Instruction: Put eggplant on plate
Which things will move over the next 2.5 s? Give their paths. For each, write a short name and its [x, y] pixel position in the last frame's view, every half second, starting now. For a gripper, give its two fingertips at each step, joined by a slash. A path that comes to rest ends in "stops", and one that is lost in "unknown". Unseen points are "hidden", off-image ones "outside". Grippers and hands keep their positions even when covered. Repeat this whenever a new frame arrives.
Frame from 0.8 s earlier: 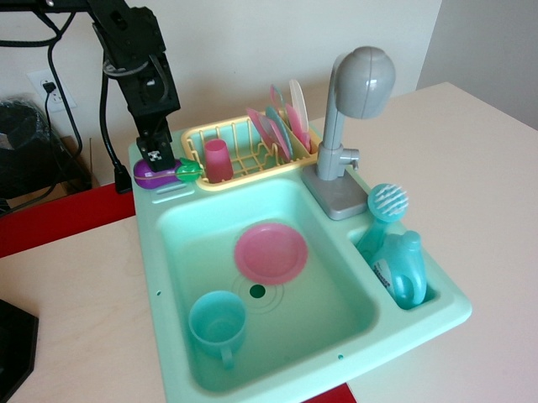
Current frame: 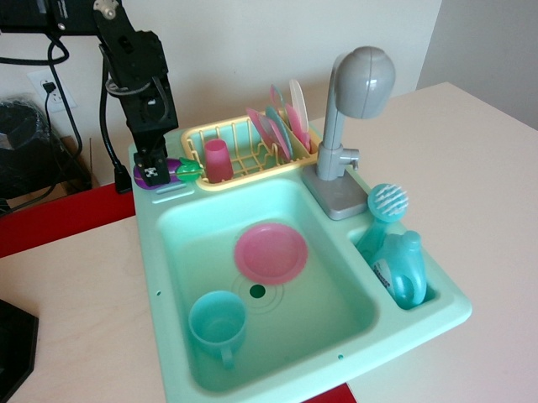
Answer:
purple toy eggplant: [166, 173] [167, 176] [166, 175] [206, 156] [257, 191] [265, 223]
black robot gripper: [158, 185]/[155, 165] [160, 195]/[157, 173] [159, 198]/[156, 177] [195, 184]/[190, 163] [243, 218]/[238, 196] [254, 249]/[250, 227]

